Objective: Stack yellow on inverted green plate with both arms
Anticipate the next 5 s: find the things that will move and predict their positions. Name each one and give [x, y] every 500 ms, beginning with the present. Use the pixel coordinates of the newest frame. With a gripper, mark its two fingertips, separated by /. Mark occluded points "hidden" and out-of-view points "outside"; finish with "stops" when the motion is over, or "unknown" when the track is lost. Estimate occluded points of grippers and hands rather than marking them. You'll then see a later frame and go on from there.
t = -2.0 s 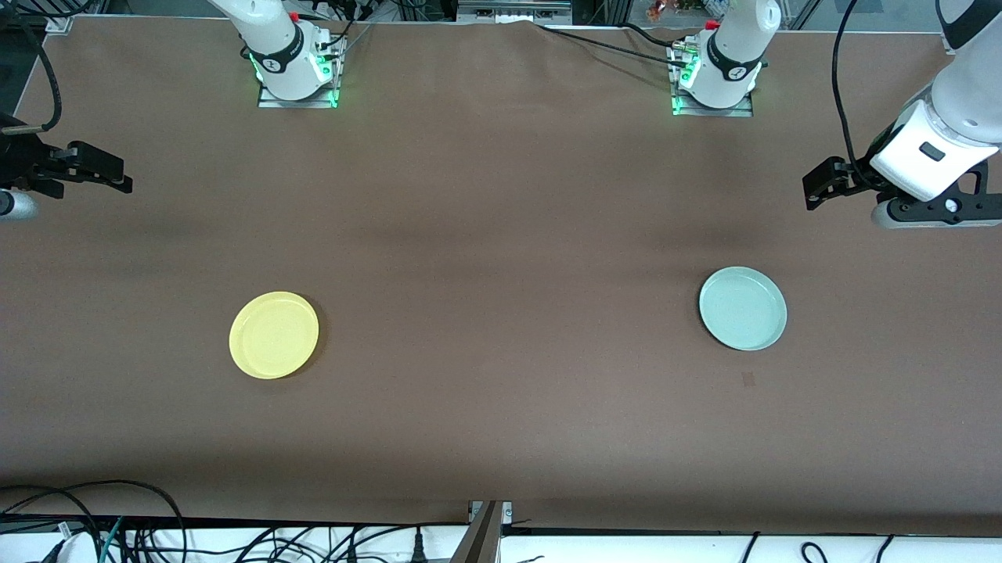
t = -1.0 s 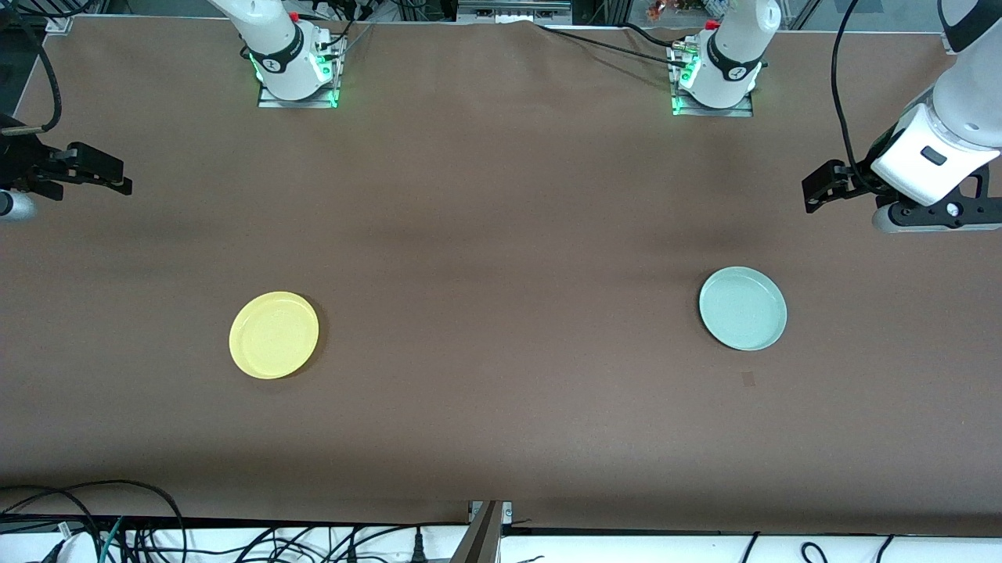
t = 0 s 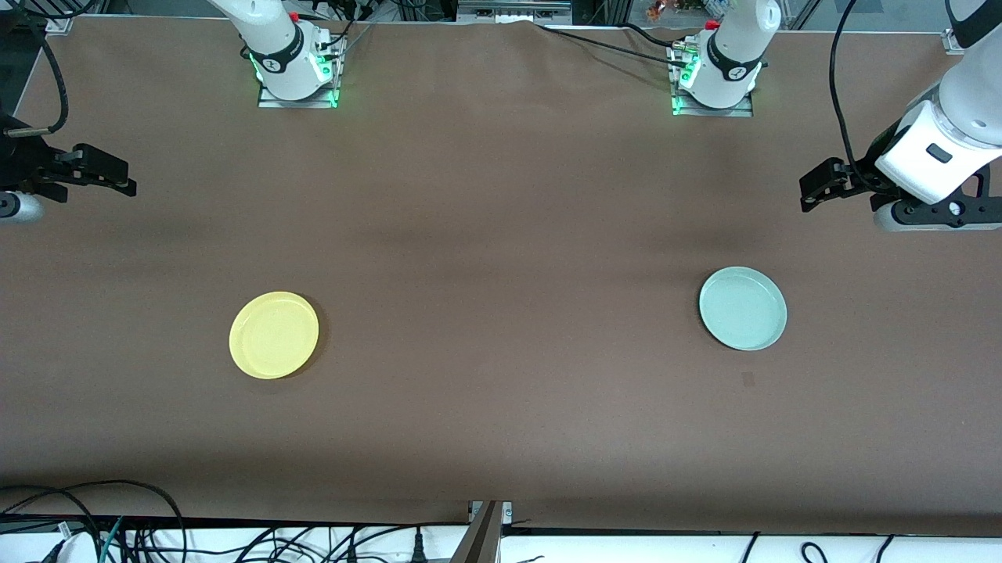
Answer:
robot's left gripper: [806, 204]/[870, 203] [811, 205]/[875, 203] [815, 206]/[879, 204] [815, 206]/[877, 203] [820, 207]/[882, 204] [816, 206]/[879, 204] [815, 206]/[878, 204] [815, 206]/[878, 204] [814, 205]/[876, 204] [791, 218]/[851, 218] [757, 254]/[812, 254]

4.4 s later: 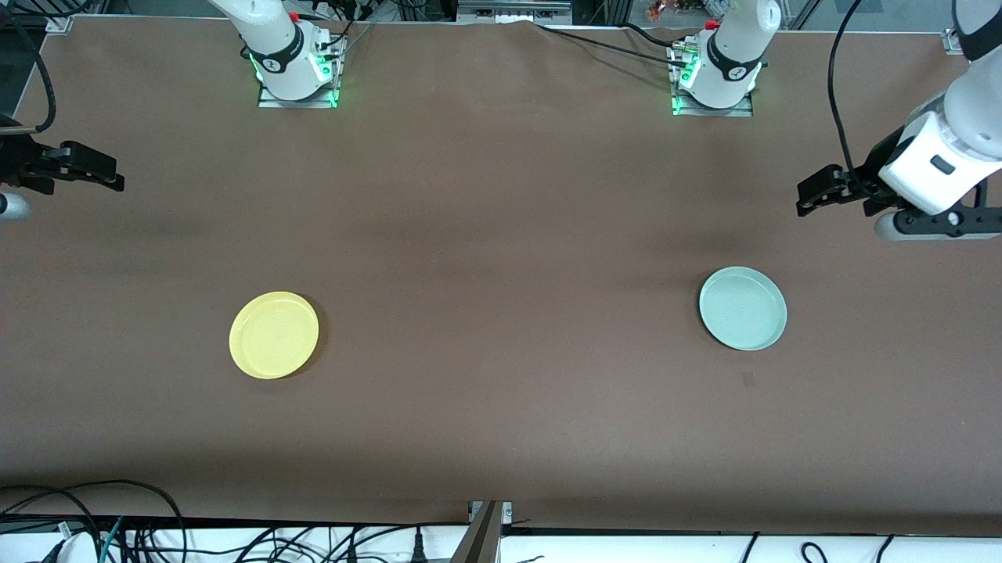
pale green plate: [742, 308] [742, 308] [742, 308] [742, 308] [742, 308] [742, 308] [742, 308] [742, 308] [744, 310] [739, 297] [730, 279]
robot's left gripper: [800, 210]/[862, 209] [765, 245]/[821, 245] [769, 260]/[826, 261] [770, 277]/[824, 277] [763, 293]/[810, 293] [767, 302]/[809, 305] [770, 313]/[809, 316] [778, 315]/[792, 317] [785, 317]/[787, 317] [803, 311]/[804, 311] [768, 283]/[769, 284]

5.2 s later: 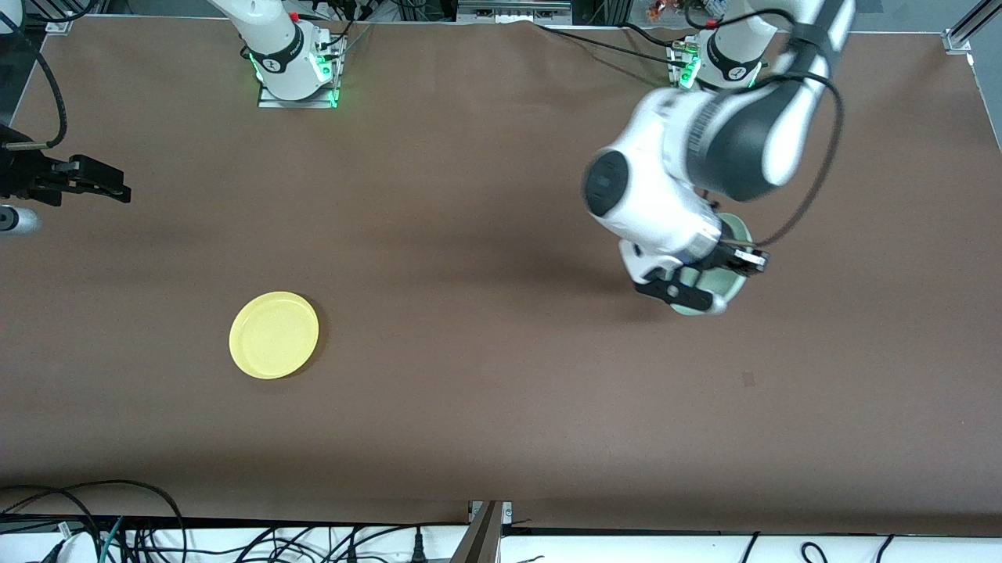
pale green plate: [706, 264] [650, 233] [600, 207] [576, 204] [555, 205] [541, 210] [527, 212] [506, 214] [477, 224] [462, 235] [467, 240]
robot's left gripper: [746, 267]/[748, 268] [669, 222]/[670, 222] [601, 186]/[601, 186] [570, 172]/[570, 171] [555, 176]/[555, 176] [544, 184]/[547, 178] [521, 194]/[539, 169] [492, 200]/[519, 177] [450, 223]/[486, 207] [419, 241]/[459, 234] [408, 262]/[450, 254]
robot's right gripper: [62, 199]/[125, 196] [64, 201]/[127, 198] [67, 206]/[129, 204] [66, 207]/[127, 205] [78, 224]/[138, 223] [120, 286]/[174, 285] [167, 320]/[212, 321] [194, 324]/[231, 330] [214, 325]/[248, 328] [216, 323]/[249, 324] [227, 323]/[246, 324]

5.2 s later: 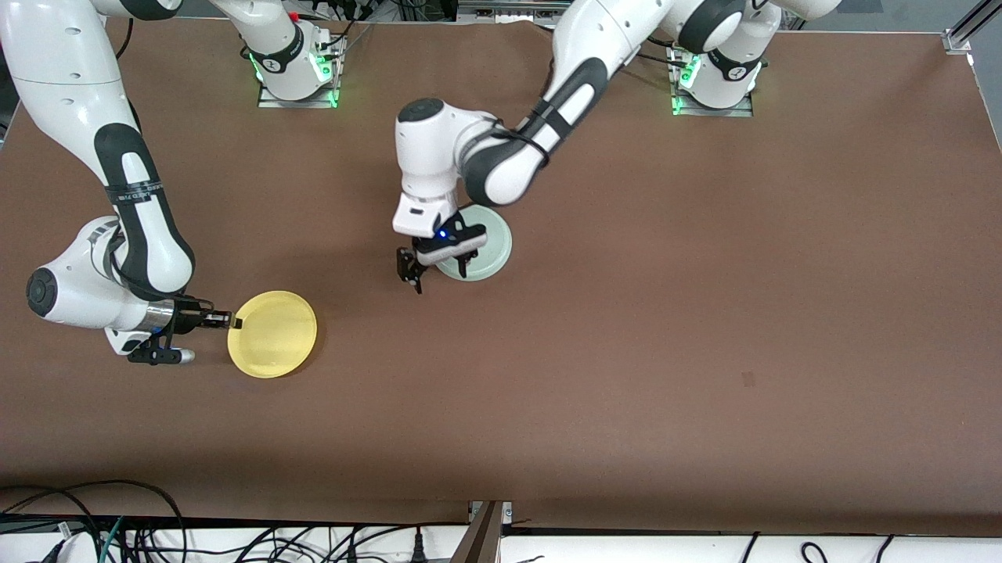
yellow plate: [272, 335] [269, 335] [296, 298] [381, 272] [443, 248] [473, 229] stops
robot's left gripper: [418, 288]/[459, 273] [451, 328]/[484, 297] [514, 320]/[549, 284] [635, 272]/[690, 253] [742, 211]/[807, 204] [792, 169]/[862, 166] [839, 174]/[904, 175] [860, 176]/[923, 176] [872, 178]/[937, 178] [855, 187]/[920, 189] [851, 192]/[916, 194]
robot's right gripper: [234, 324]/[240, 324] [230, 333]/[230, 333] [247, 303]/[248, 303] [337, 276]/[338, 276] [415, 242]/[415, 242] [433, 221]/[433, 221] [433, 220]/[433, 220] [434, 226]/[435, 226] [427, 230]/[438, 231] [359, 238]/[398, 241] [250, 266]/[299, 262]

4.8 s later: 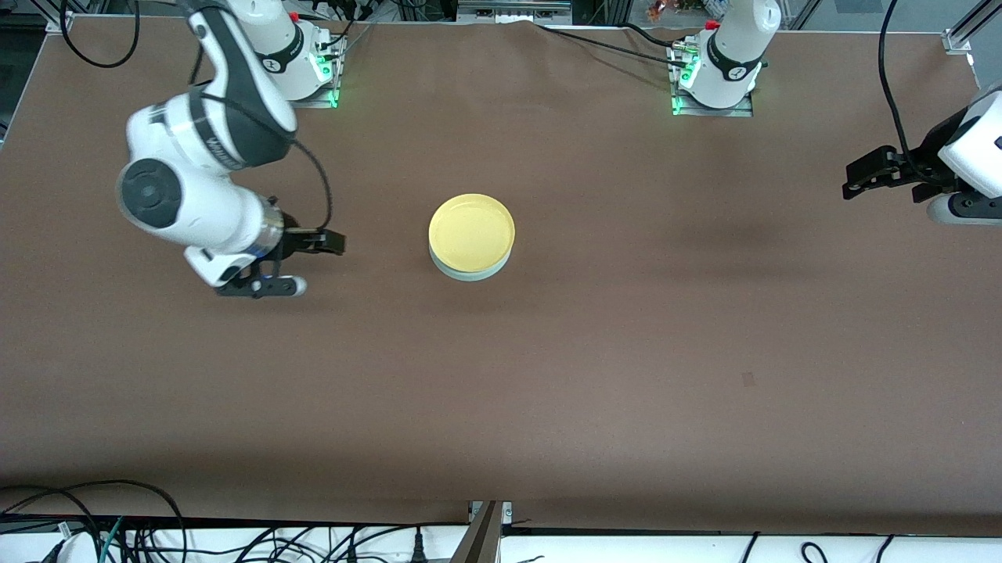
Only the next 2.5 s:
robot's right gripper: [290, 251]/[337, 251] [186, 266]/[238, 259] [104, 213]/[168, 206] [42, 175]/[113, 172] [48, 168]/[117, 165] [51, 169]/[120, 167]

